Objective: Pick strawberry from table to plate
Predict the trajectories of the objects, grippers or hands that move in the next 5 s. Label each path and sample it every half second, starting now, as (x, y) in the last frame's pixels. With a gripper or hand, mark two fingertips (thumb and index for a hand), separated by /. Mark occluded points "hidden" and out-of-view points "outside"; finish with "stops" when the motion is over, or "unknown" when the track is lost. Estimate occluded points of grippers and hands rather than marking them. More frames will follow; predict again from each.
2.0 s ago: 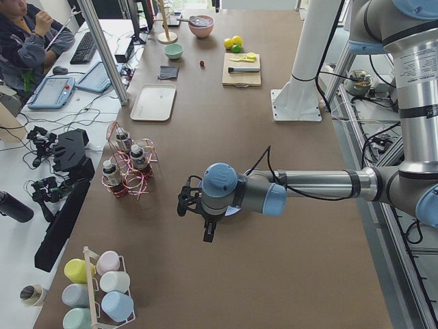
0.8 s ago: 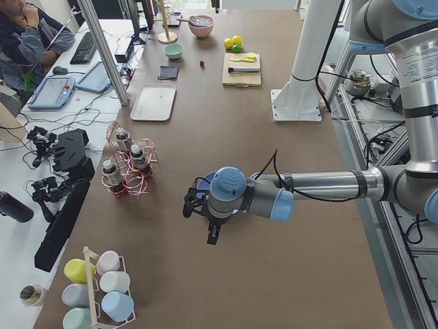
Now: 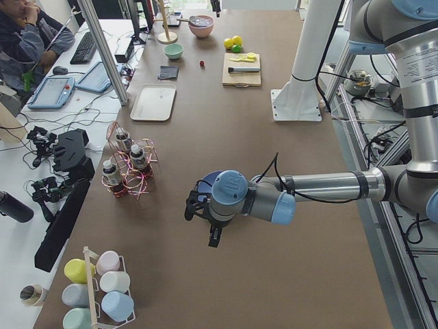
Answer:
blue plate: (224, 193) (224, 193) (224, 193) (224, 193) (224, 193) (224, 193) (223, 185) (221, 172) (219, 159) (216, 137) (213, 116)
human hand on the left: (26, 8)/(27, 3) (25, 10)/(27, 5) (22, 10)/(24, 6) (19, 10)/(22, 5) (17, 9)/(19, 4) (10, 10)/(12, 5) (5, 12)/(7, 7) (4, 14)/(5, 9) stops
human hand on the right: (45, 53)/(40, 61) (45, 53)/(40, 60) (44, 53)/(40, 60) (44, 53)/(40, 60) (44, 53)/(40, 60) (42, 52)/(38, 59) (40, 52)/(35, 59) (36, 53)/(31, 59) (32, 54)/(26, 60) (29, 53)/(22, 59) (26, 52)/(19, 58)
robot's left gripper: (212, 241)/(217, 216) (213, 241)/(218, 216) (208, 228)/(213, 206) (208, 228)/(212, 208) (212, 226)/(216, 208) (214, 224)/(217, 208) (216, 221)/(218, 211) (217, 215)/(217, 214) (214, 187)/(214, 186) (208, 154)/(208, 153) (213, 134)/(213, 133)
robot's right gripper: (218, 20)/(215, 14) (219, 20)/(215, 15) (218, 21)/(215, 16) (218, 22)/(215, 17) (218, 22)/(215, 18) (218, 23)/(215, 18) (218, 23)/(215, 19) (218, 24)/(215, 19) (211, 33)/(209, 28) (206, 46)/(203, 40) (201, 61)/(199, 55)

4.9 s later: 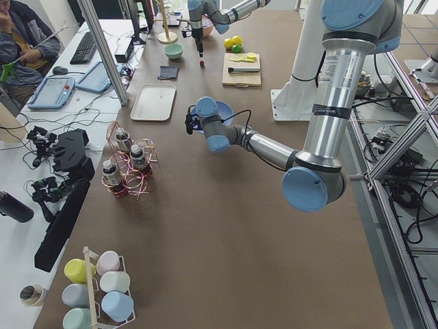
red strawberry: (202, 64) (202, 64) (202, 64) (202, 64) (204, 67) (210, 73) (216, 78) hidden hidden (229, 101) (229, 101)
blue plate: (213, 117) (216, 111) (220, 105) (224, 102) stops
human hand on the left: (1, 14)/(3, 9) (13, 27)/(16, 25) (25, 41)/(30, 40) (33, 54)/(38, 56) (34, 67)/(39, 69) (33, 80)/(37, 82) (32, 92)/(35, 95) stops
human hand on the right: (26, 51)/(19, 58) (27, 54)/(20, 60) (27, 58)/(21, 61) (32, 59)/(27, 63) (38, 59)/(33, 64) (40, 59)/(36, 64) stops
robot's left gripper: (212, 137)/(212, 136) (218, 124)/(218, 124) (224, 121)/(224, 121) (226, 118)/(226, 117) (226, 116)/(226, 116) (226, 116)/(226, 115) (225, 114)/(225, 112) (219, 119)/(217, 105) (210, 125)/(209, 110) (208, 129)/(207, 113) (207, 129)/(206, 114)
robot's right gripper: (201, 58)/(199, 53) (202, 65)/(200, 60) (202, 67)/(201, 62) (202, 68)/(201, 65) (200, 68)/(199, 66) (203, 71)/(202, 69) (215, 81)/(215, 79) (224, 92)/(224, 90) (229, 99)/(229, 97) (227, 101)/(227, 99) (217, 87)/(218, 81)

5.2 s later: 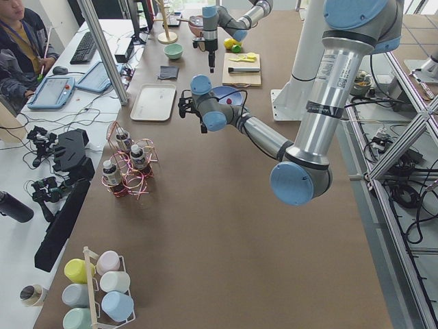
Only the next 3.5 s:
human hand on the left: (31, 92)/(34, 94) (33, 79)/(36, 82) (34, 66)/(38, 69) (36, 53)/(40, 57) outside outside outside (34, 87)/(38, 89)
robot's left gripper: (205, 132)/(205, 116) (197, 152)/(199, 134) (199, 178)/(202, 158) (202, 198)/(207, 177) (189, 205)/(195, 181) (181, 211)/(188, 187) (183, 220)/(188, 195) (184, 223)/(190, 199)
robot's right gripper: (212, 75)/(213, 70) (204, 42)/(203, 37) (204, 14)/(202, 9) (209, 4)/outside stops

